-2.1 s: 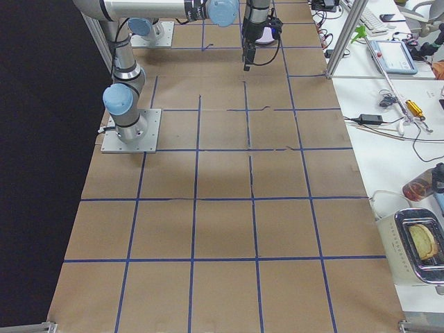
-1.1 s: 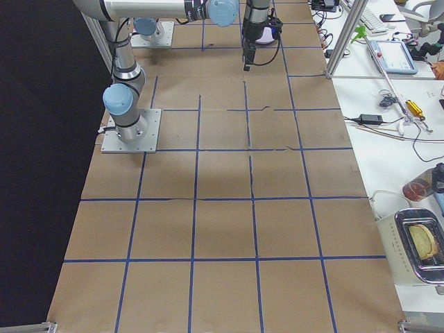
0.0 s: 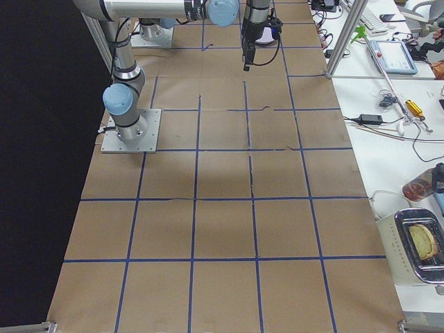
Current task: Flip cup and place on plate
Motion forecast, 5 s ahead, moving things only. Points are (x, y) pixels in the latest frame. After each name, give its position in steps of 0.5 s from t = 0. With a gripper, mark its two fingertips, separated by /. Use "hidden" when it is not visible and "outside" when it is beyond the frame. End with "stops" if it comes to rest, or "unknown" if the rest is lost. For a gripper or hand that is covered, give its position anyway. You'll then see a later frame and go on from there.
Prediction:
robot's left gripper: outside outside outside outside (208, 2)/outside (208, 3)/outside (207, 3)/outside (206, 4)/outside (204, 2)/(204, 0) outside outside

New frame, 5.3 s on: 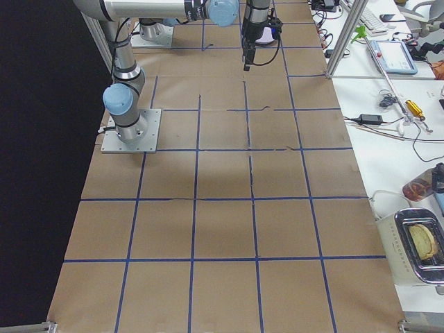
robot's left gripper: outside outside outside outside (250, 1)/(250, 1) (250, 15)/(250, 16) (249, 19)/(249, 19) (251, 18)/(250, 21) outside/(249, 9) outside outside

